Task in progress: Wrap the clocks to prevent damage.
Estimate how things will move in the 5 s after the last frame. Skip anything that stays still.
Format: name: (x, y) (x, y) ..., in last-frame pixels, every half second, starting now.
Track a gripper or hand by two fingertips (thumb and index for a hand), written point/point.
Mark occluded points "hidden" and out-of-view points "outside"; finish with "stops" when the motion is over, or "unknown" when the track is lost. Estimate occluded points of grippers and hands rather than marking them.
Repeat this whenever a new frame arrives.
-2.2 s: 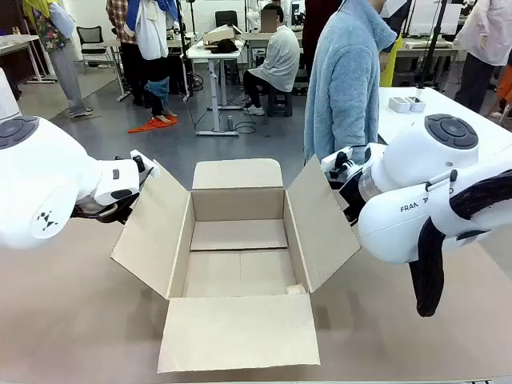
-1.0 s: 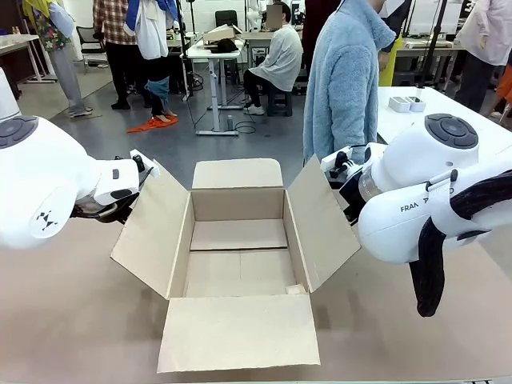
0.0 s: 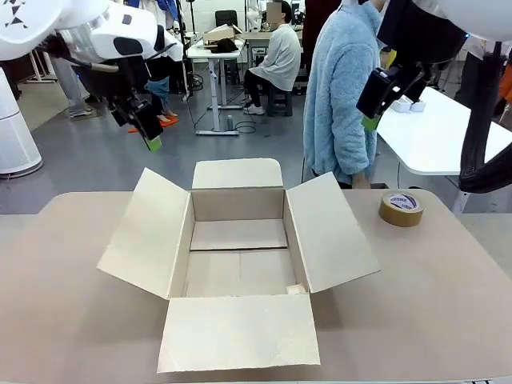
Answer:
small white square clock: (399, 104) hidden hidden (399, 104) (399, 104) hidden hidden hidden hidden (435, 126) (435, 126)
small white square clock: (415, 104) hidden hidden (415, 104) (415, 104) hidden (452, 118) (452, 125) stops
hand on the left: (369, 197)/(362, 207) outside outside (421, 100)/(429, 102) (419, 98)/(426, 102) outside (450, 117)/(462, 120) (452, 123)/(462, 128) (449, 126)/(459, 126) (423, 119)/(428, 120) outside
hand on the right: outside outside outside outside (397, 98)/(405, 100) outside outside outside outside (416, 110)/(429, 107) outside
robot's left gripper: (154, 150)/(128, 128) (154, 149)/(127, 127) (155, 149)/(127, 127) (140, 95)/(122, 81) (100, 112)/(99, 103) (97, 113)/(96, 106) (99, 117)/(98, 111) (101, 118)/(100, 113) (102, 118)/(101, 117) stops
robot's right gripper: (411, 101)/(371, 126) (411, 99)/(370, 124) (410, 98)/(370, 123) (395, 61)/(368, 78) (427, 113)/(417, 124) (432, 111)/(423, 121) (435, 112)/(425, 121) (425, 119)/(421, 122) (425, 122)/(423, 124) (423, 127)/(423, 127) (421, 129)/(421, 129)

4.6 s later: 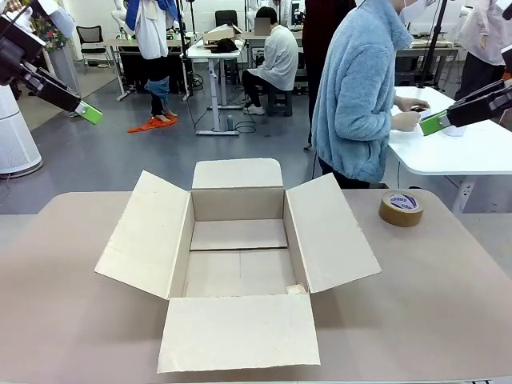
small white square clock: (454, 126) (454, 126) hidden (454, 126) (454, 126) hidden (442, 125) hidden hidden hidden hidden
bubble wrap sheet: (420, 130) (420, 130) (420, 130) (420, 130) (420, 130) hidden (424, 130) (428, 128) (432, 126) hidden hidden
hand on the left: (417, 117)/(421, 118) outside (413, 117)/(418, 121) outside outside outside (424, 118)/(430, 120) (439, 115)/(448, 116) (459, 113)/(469, 114) (465, 114)/(474, 115) outside
hand on the right: (416, 110)/(429, 107) outside (412, 109)/(425, 108) outside outside outside outside outside (406, 92)/(416, 89) (414, 101)/(424, 100) (416, 106)/(425, 106)
robot's left gripper: (99, 119)/(99, 119) (106, 121)/(106, 121) (133, 177)/(133, 177) (143, 198)/(143, 198) (145, 203)/(145, 203) (140, 225)/(140, 225) (123, 239)/(123, 239) (142, 260)/(142, 260) (146, 266)/(146, 266) stops
robot's right gripper: (423, 128)/(423, 128) (409, 131)/(409, 131) (326, 165)/(326, 165) (346, 188)/(345, 188) (344, 189)/(343, 189) (335, 227)/(334, 227) (333, 253)/(333, 253) stops

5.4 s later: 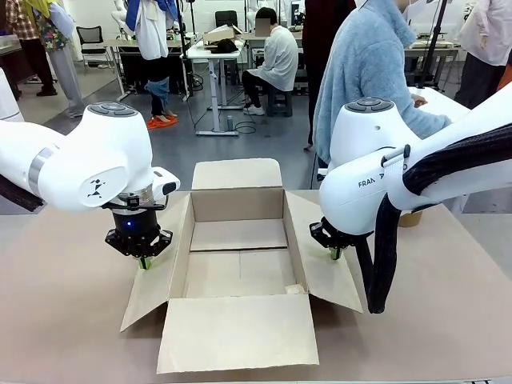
hand on the left: outside outside outside outside outside outside outside (453, 120)/(461, 123) (440, 131)/(448, 133) (437, 130)/(445, 133) (434, 131)/(440, 135)
hand on the right: (417, 106)/(427, 102) outside outside outside outside outside outside (408, 100)/(414, 102) (402, 104)/(408, 108) (409, 106)/(419, 107) (420, 113)/(434, 113)

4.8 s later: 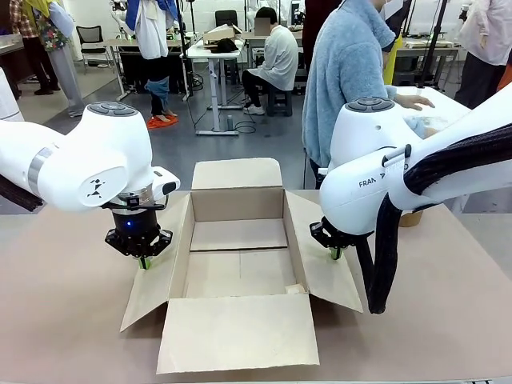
hand on the left: (434, 130)/(441, 134) (434, 131)/(440, 135) (447, 123)/(455, 125) (451, 112)/(459, 112) (448, 103)/(454, 101) (437, 110)/(442, 107) (429, 114)/(435, 111) (428, 115)/(434, 113) stops
hand on the right: (421, 110)/(434, 107) (419, 118)/(433, 122) outside outside outside outside outside outside (405, 104)/(415, 105) (406, 102)/(420, 101) (410, 101)/(427, 100)

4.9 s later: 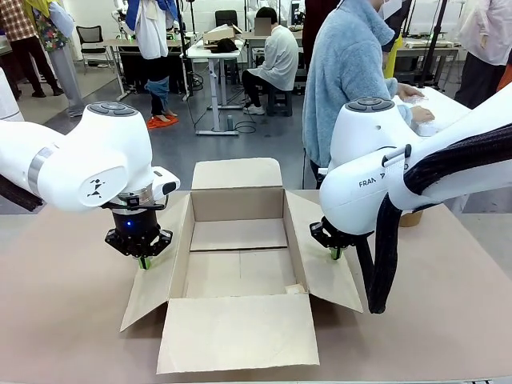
bubble wrap sheet: (424, 123) (426, 126) (425, 128) (421, 130) (417, 132) (410, 130) (406, 129) (406, 129) hidden hidden (317, 136)
hand on the left: (428, 117)/(434, 118) (424, 116)/(430, 116) (423, 118)/(429, 119) (423, 122)/(429, 123) (424, 126)/(430, 127) (421, 128)/(428, 129) (420, 128)/(427, 129) (420, 128)/(427, 129) outside outside (297, 126)/(298, 141)
hand on the right: (407, 99)/(424, 97) (423, 109)/(438, 111) (424, 113)/(437, 116) (415, 114)/(426, 115) (406, 114)/(415, 114) (406, 120)/(414, 118) (408, 124)/(417, 122) (409, 124)/(418, 122) outside outside (316, 121)/(329, 128)

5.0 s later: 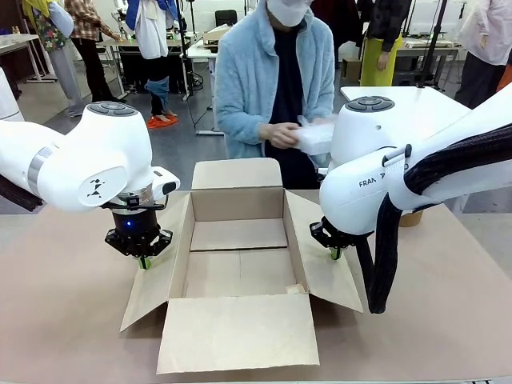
small white square clock: (309, 140) (271, 137) (244, 143) (230, 225) (229, 249) stops
small white square clock: (327, 138) (297, 138) (275, 144) (260, 224) (259, 248) stops
bubble wrap sheet: (317, 136) (284, 131) (259, 137) (244, 216) (243, 238) stops
hand on the left: (297, 126)/(298, 141) (266, 119)/(261, 131) (242, 120)/(233, 135) (226, 195)/(212, 211) (212, 174)/(208, 188) outside outside outside outside outside (192, 170)/(193, 185)
hand on the right: (316, 121)/(329, 128) (306, 122)/(308, 137) (288, 122)/(293, 139) (259, 190)/(275, 207) (265, 164)/(276, 178) (277, 163)/(284, 176) (287, 177)/(294, 188) (298, 190)/(304, 201) (294, 181)/(299, 193) (288, 167)/(290, 180) (281, 153)/(281, 166)
robot's left gripper: (146, 266)/(146, 266) (146, 266)/(146, 266) (146, 266)/(146, 266) (146, 266)/(146, 266) (146, 266)/(146, 266) (146, 266)/(146, 266) (144, 260)/(144, 260) (102, 195)/(102, 195) (92, 183)/(92, 183) (88, 185)/(88, 185) (70, 195)/(70, 195)
robot's right gripper: (335, 255)/(335, 255) (335, 255)/(335, 255) (335, 255)/(335, 255) (335, 255)/(335, 255) (335, 255)/(335, 255) (335, 255)/(335, 255) (338, 252)/(337, 252) (396, 205)/(395, 205) (404, 188)/(403, 188) (407, 187)/(407, 187) (431, 220)/(431, 221)

